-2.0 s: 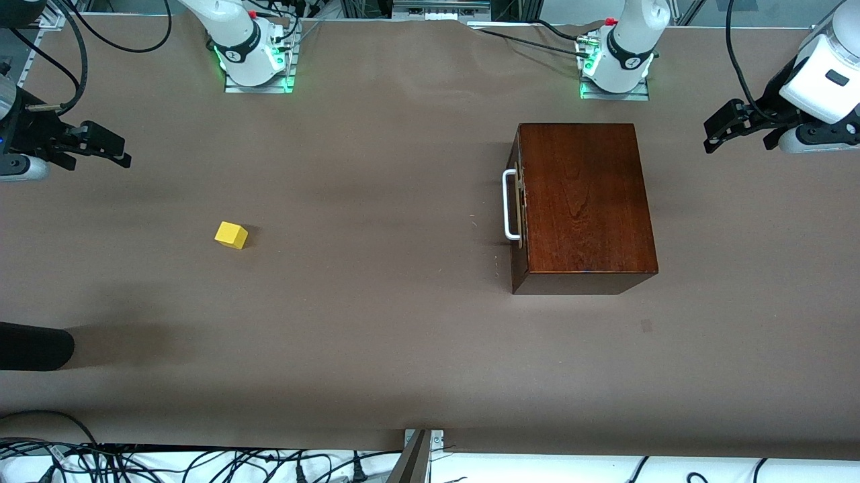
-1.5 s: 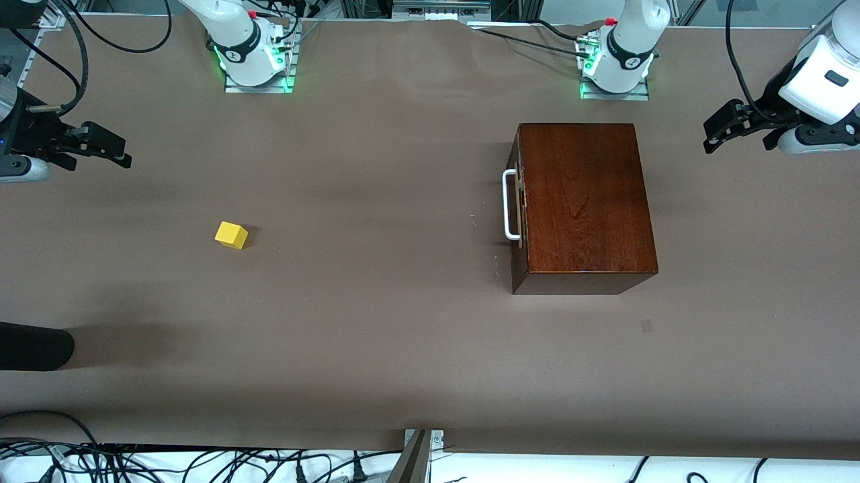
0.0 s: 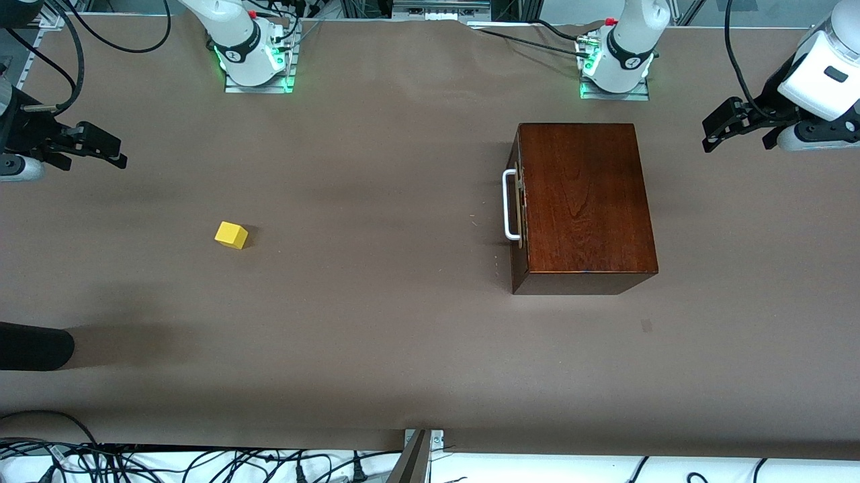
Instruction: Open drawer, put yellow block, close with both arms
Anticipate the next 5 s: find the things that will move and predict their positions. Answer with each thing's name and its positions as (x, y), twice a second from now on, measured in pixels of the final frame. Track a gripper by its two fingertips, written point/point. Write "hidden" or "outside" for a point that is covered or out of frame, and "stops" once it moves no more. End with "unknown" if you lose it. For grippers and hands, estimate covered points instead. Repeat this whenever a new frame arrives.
robot's left gripper: (707, 147)/(763, 143) (709, 147)/(765, 143) (709, 147)/(765, 143) (707, 145)/(763, 142) (666, 143)/(722, 140) (582, 156)/(632, 150) (491, 168)/(536, 161) (467, 188)/(507, 182) (465, 200)/(503, 198) (471, 210)/(509, 207) (473, 215)/(510, 212)

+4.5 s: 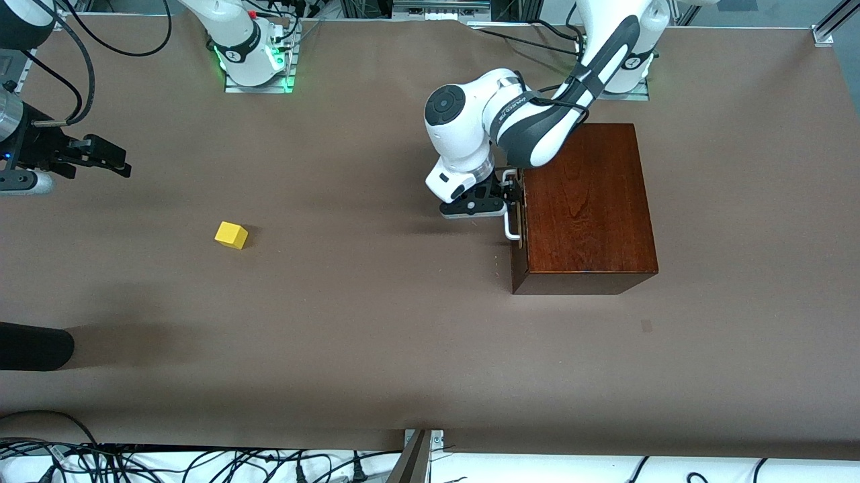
wooden drawer with white handle: (572, 205) (572, 205) (570, 205) (555, 205) (539, 205) (524, 205) (514, 205) stops
robot's left gripper: (471, 209)/(509, 207) (473, 215)/(510, 212) (468, 217)/(505, 214) (451, 212)/(488, 209) (429, 207)/(466, 204) (415, 206)/(452, 202) (406, 200)/(443, 197) (423, 187)/(461, 182) (451, 168)/(494, 161) (528, 175)/(579, 170) (614, 168)/(669, 164)
robot's right gripper: (76, 173)/(127, 172) (75, 174)/(126, 173) (76, 174)/(127, 173) (76, 174)/(127, 173) (84, 179)/(133, 178) (107, 189)/(153, 187) (149, 212)/(191, 210) (181, 230)/(219, 228) (194, 233)/(230, 234) (204, 233)/(238, 234) (210, 236)/(240, 236)

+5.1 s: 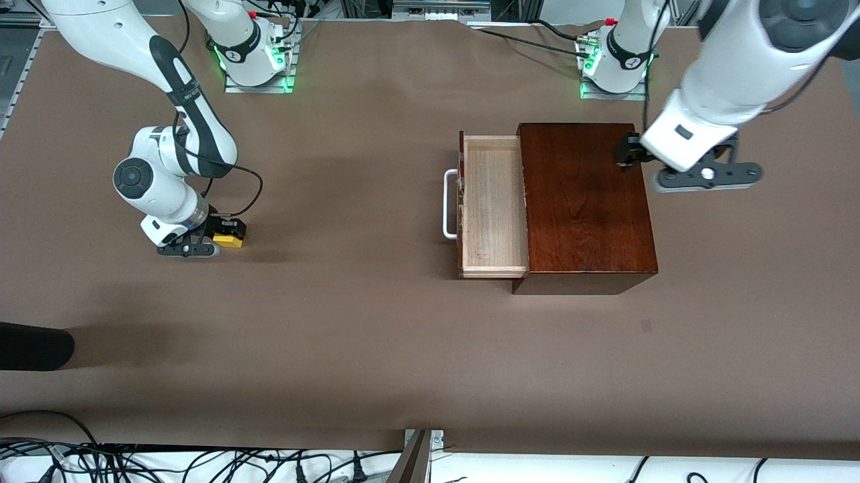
yellow block: (228, 235) (226, 236) (200, 225) (139, 192) (194, 182) (324, 165) (424, 183) (465, 196) (483, 201) (491, 204) (493, 205)
robot's left gripper: (624, 167)/(679, 164) (671, 163)/(726, 160) (684, 163)/(740, 158) (704, 166)/(759, 161) (714, 169)/(768, 163) stops
robot's right gripper: (213, 236)/(239, 237) (217, 237)/(236, 237) (193, 227)/(215, 227) (128, 190)/(156, 191) (178, 182)/(207, 185) (314, 158)/(339, 170) (427, 170)/(442, 190) (463, 183)/(468, 205) (486, 188)/(488, 210) (491, 194)/(493, 214) (489, 187)/(493, 222)

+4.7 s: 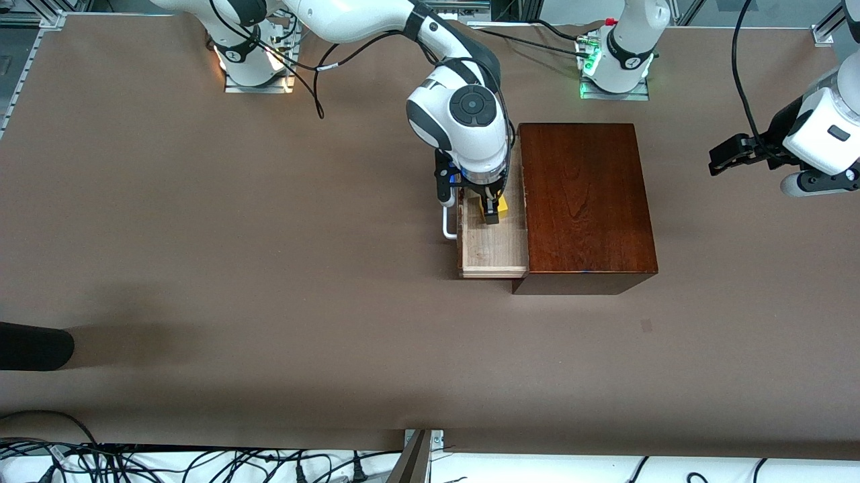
robot's left gripper: (713, 169)/(768, 163) (713, 169)/(768, 163) (713, 169)/(768, 163) (695, 166)/(746, 163) (663, 164)/(713, 159) (572, 152)/(620, 138) (492, 159)/(533, 138) (429, 178)/(463, 152) (403, 196)/(430, 169) (420, 201)/(429, 192) (437, 209)/(437, 209)
robot's right gripper: (490, 190)/(493, 219) (487, 188)/(490, 223) (459, 176)/(460, 217) (339, 161)/(364, 202) (203, 160)/(241, 189) (147, 155)/(192, 169) (108, 158)/(157, 156) (76, 148)/(128, 145) (76, 147)/(128, 140) (75, 152)/(128, 146) (71, 158)/(125, 151)

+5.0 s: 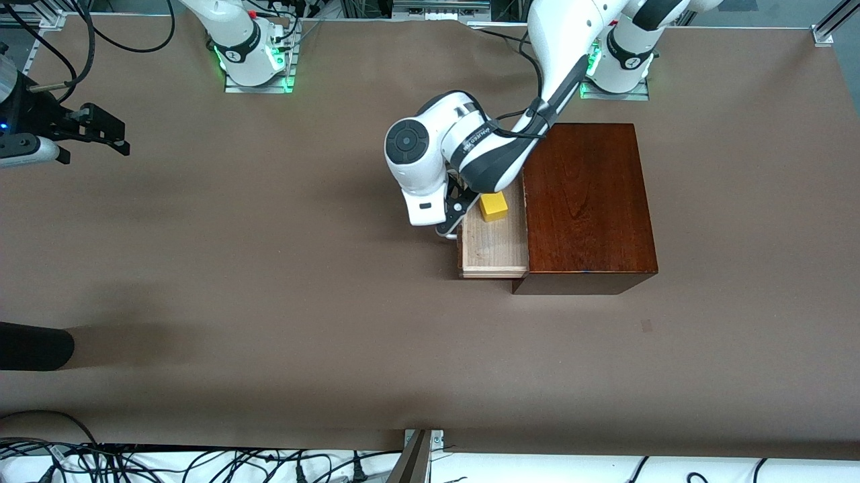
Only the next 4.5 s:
wooden drawer with white handle: (513, 205) (522, 207) (532, 207) (554, 206) (572, 205) stops
robot's left gripper: (437, 209)/(437, 209) (444, 213)/(444, 212) (448, 213)/(449, 213) (478, 214)/(478, 214) (499, 220)/(499, 220) (478, 205)/(490, 193) (500, 192)/(537, 166) (581, 176)/(628, 158) (655, 165)/(708, 155) (690, 158)/(745, 154)

